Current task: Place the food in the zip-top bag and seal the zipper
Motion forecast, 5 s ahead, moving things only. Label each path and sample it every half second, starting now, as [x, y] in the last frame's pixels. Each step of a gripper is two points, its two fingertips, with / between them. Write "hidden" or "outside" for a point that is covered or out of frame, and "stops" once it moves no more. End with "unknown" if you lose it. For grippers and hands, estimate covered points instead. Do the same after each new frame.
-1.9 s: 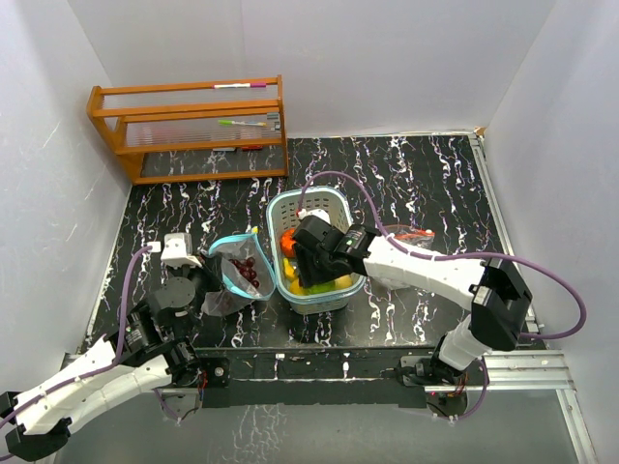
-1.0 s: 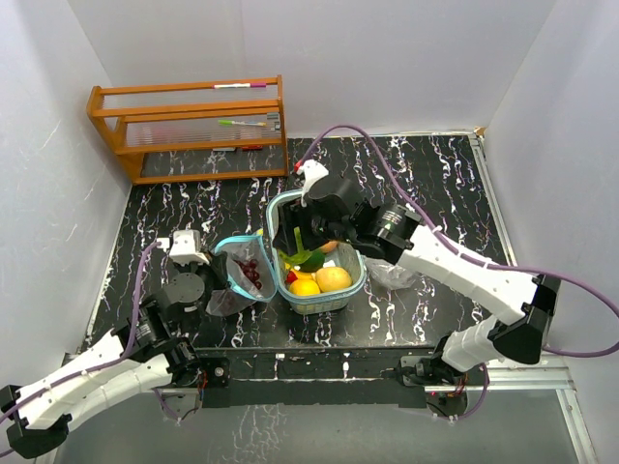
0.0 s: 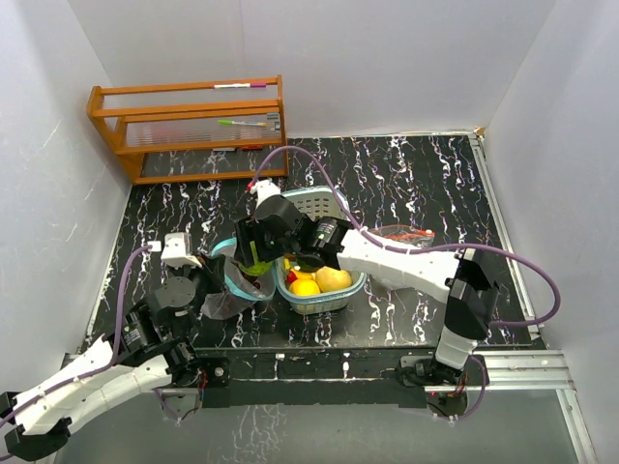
clear zip-top bag with blue zipper: [236, 276] [238, 279] [234, 282] [230, 284] [227, 287] [222, 286] [217, 285] [216, 286] [215, 287] [217, 275] [225, 259]
bumpy light green fruit: [255, 259] [239, 251] [237, 258] [235, 264] [233, 271] [235, 272] [237, 273] [236, 273] [234, 274] [235, 267] [235, 255]
dark red grapes: [248, 276] [248, 274] hidden hidden hidden hidden [221, 279] [220, 279] [219, 279] [215, 272] [224, 258]
robot's left gripper: [221, 254]/[223, 254] [223, 257]/[225, 257] [222, 257]/[224, 257] [207, 259]/[209, 258] [208, 262]/[209, 261] [204, 263]/[206, 262] [196, 266]/[198, 265] [195, 266]/[197, 266] [193, 267]/[195, 266] [192, 267]/[194, 266] [200, 255]/[202, 254]
robot's right gripper: [238, 254]/[261, 245] [222, 245]/[247, 237] [223, 248]/[248, 239] [240, 257]/[265, 249] [218, 268]/[246, 255] [216, 270]/[250, 252] [230, 251]/[265, 235] [221, 252]/[248, 235] [215, 254]/[235, 239] [226, 256]/[227, 255] [226, 208]/[228, 207]

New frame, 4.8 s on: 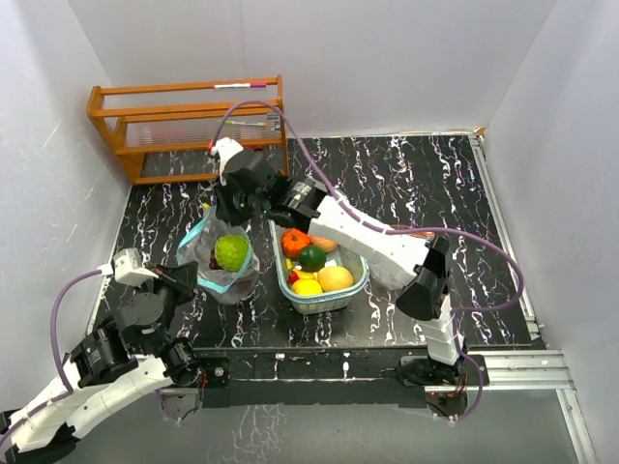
clear zip-top bag with blue zipper: [220, 258] [235, 260] [251, 262] [236, 254] [240, 267] [238, 274] [235, 279] [229, 281] [229, 281] [233, 280] [235, 279]
bumpy light green fruit: [231, 252] [244, 261] [257, 269] [247, 259] [255, 271] [254, 278] [252, 283] [247, 283] [247, 283] [251, 283] [253, 283]
dark green avocado: [310, 259] [313, 259] [316, 258] [316, 258] [316, 258] [316, 258] [316, 258] [315, 258] [317, 239] [289, 243] [254, 260]
dark red grapes: [217, 260] [238, 255] [258, 250] [229, 250] [238, 263] [237, 270] [235, 275] [229, 275] [229, 275] [234, 275] [236, 276]
robot's left gripper: [193, 261]/[195, 260] [214, 242]/[216, 241] [228, 265]/[230, 264] [202, 237]/[204, 236] [210, 240]/[212, 240] [216, 256]/[218, 256] [208, 257]/[210, 256] [201, 258]/[203, 258] [201, 259]/[203, 258] [207, 256]/[209, 256] [210, 257]/[212, 256]
robot's right gripper: [218, 214]/[220, 213] [254, 238]/[256, 237] [260, 223]/[262, 222] [266, 218]/[268, 217] [271, 236]/[293, 226] [300, 225]/[332, 216] [297, 250]/[328, 239] [305, 266]/[326, 259] [301, 244]/[326, 238] [279, 240]/[300, 231] [244, 277]/[263, 263]

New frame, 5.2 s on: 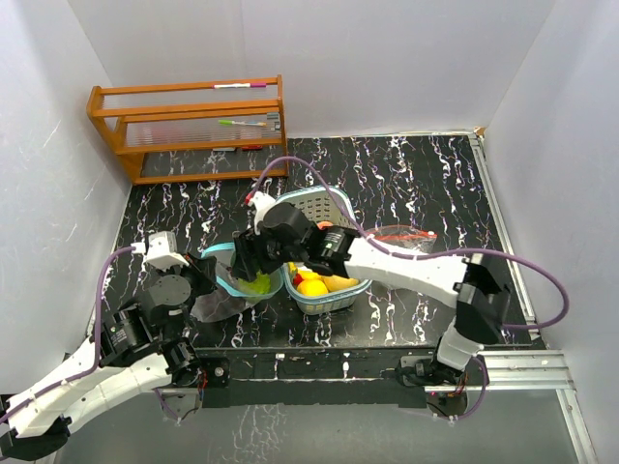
clear zip-top bag with blue zipper: [234, 279] [230, 279] [233, 282] [234, 282] [226, 278] [220, 275] [224, 274] [236, 273] [244, 273] stops
dark green avocado: [246, 260] [232, 259] [236, 261] [242, 262] [236, 258] [230, 255] [228, 253] [233, 254] stops
robot's left gripper: [212, 256]/[214, 256] [215, 257]/[217, 257] [216, 259]/[217, 259] [217, 260]/[219, 259] [200, 250]/[202, 250] [200, 250]/[202, 249] [199, 250]/[201, 249] [212, 256]/[215, 255] [209, 264]/[225, 259] [205, 256]/[225, 250] [203, 240]/[229, 237]
robot's right gripper: [233, 272]/[253, 259] [220, 266]/[243, 255] [217, 265]/[250, 251] [226, 258]/[259, 243] [255, 269]/[287, 255] [252, 267]/[277, 257] [254, 256]/[256, 255] [259, 248]/[261, 247] [264, 252]/[266, 251] stops

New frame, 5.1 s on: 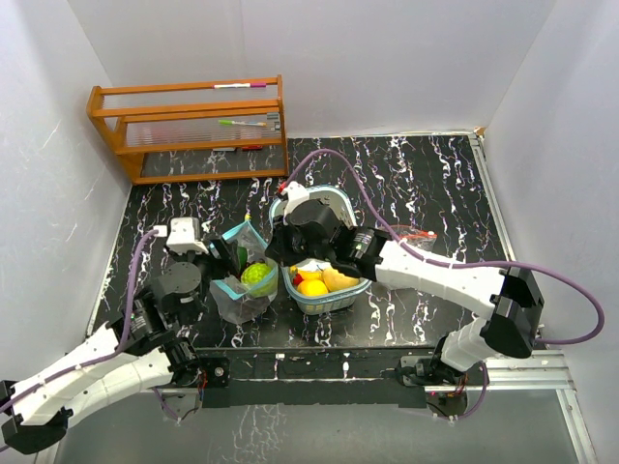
bumpy light green fruit: [257, 278] [261, 272] [256, 272] [254, 275] [255, 274] [258, 270] [261, 265] [262, 264] [261, 263] hidden hidden
dark green avocado: [233, 259] [230, 262] [227, 270] [225, 271] [225, 271] hidden hidden hidden hidden hidden hidden
robot's left gripper: [208, 240]/[234, 238] [229, 245]/[233, 245] [231, 258]/[234, 257] [203, 239]/[237, 232] [211, 218]/[251, 211] [198, 206]/[235, 195] [188, 220]/[224, 210] [191, 229]/[225, 220] [189, 231]/[224, 221] [185, 232]/[220, 222] [181, 236]/[215, 226]
robot's right gripper: [266, 251]/[268, 250] [270, 244]/[272, 243] [246, 246]/[247, 245] [245, 249]/[246, 248] [247, 253]/[248, 252] [250, 253]/[251, 252] [273, 233]/[275, 232] [270, 230]/[289, 221] [251, 274]/[273, 262] [243, 289]/[266, 276] [240, 278]/[260, 267]

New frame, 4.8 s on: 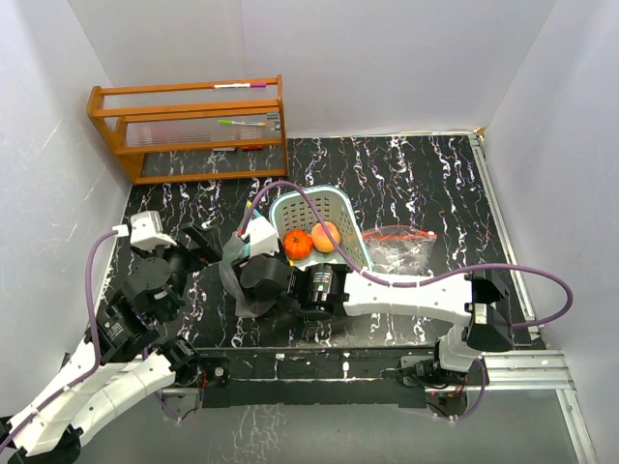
clear zip-top bag with blue zipper: [249, 265] [249, 266] [249, 266] [261, 285] [272, 297] [277, 299] stops
robot's left gripper: [181, 235]/[216, 225] [177, 237]/[211, 227] [176, 239]/[210, 228] [178, 240]/[212, 229] [207, 233]/[243, 228] [227, 247]/[258, 247] [243, 252]/[270, 261] [254, 256]/[278, 267] [252, 256]/[275, 266] [239, 258]/[261, 266] [239, 262]/[261, 269]
robot's right gripper: [243, 281]/[264, 269] [240, 275]/[255, 267] [249, 276]/[253, 274] [264, 282]/[266, 280] [306, 297]/[308, 296] [313, 299]/[316, 297] [320, 297]/[324, 295] [304, 293]/[333, 275] [288, 251]/[316, 238] [278, 261]/[297, 247] [275, 263]/[291, 251]

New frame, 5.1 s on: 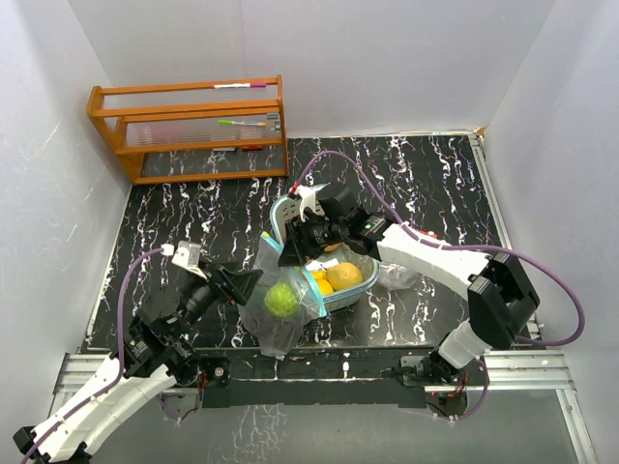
clear zip-top bag with blue zipper: [279, 299] [286, 301] [301, 301] [310, 303] [313, 307] [317, 311] [319, 313] [317, 311] [308, 307] [301, 303] [301, 303]
bumpy light green fruit: [281, 300] [291, 300] [309, 304] [321, 307] [329, 310] [337, 314] [341, 315] [340, 314] [331, 311] [320, 310] [320, 310]
dark green avocado: hidden hidden [274, 304] [276, 308] [281, 315] [286, 322] [288, 326] [285, 329] [276, 327] [264, 314] [264, 314]
dark red grapes: [272, 322] [278, 321] [289, 319] [298, 320] [305, 322] [312, 325] [315, 327] [313, 326] [304, 322] [294, 317] [294, 317]
light blue plastic basket: [323, 249] [308, 239] [309, 238] [310, 236] stops
peach: [326, 236] [297, 229] stops
large pale yellow fruit: [344, 276] [336, 259] [338, 256] [339, 254] stops
yellow lemon: [318, 287] [319, 278] [322, 276] [325, 274] stops
robot's left gripper: [239, 262]/[261, 269] [237, 260]/[261, 268] [235, 251]/[260, 273] [264, 260]/[283, 291] [275, 266]/[290, 296] [293, 283]/[299, 309] [302, 287]/[304, 295] [298, 285]/[299, 286] [282, 276]/[283, 278] [288, 279]/[288, 280] [287, 279]/[288, 281]
robot's right gripper: [278, 262]/[288, 255] [281, 260]/[282, 259] [289, 264]/[289, 262] [299, 269]/[299, 267] [318, 300]/[318, 298] [319, 301]/[318, 299] [319, 301]/[318, 299] [319, 302]/[319, 292] [319, 277]/[329, 243] [298, 259]/[307, 231] [289, 279]/[288, 258]

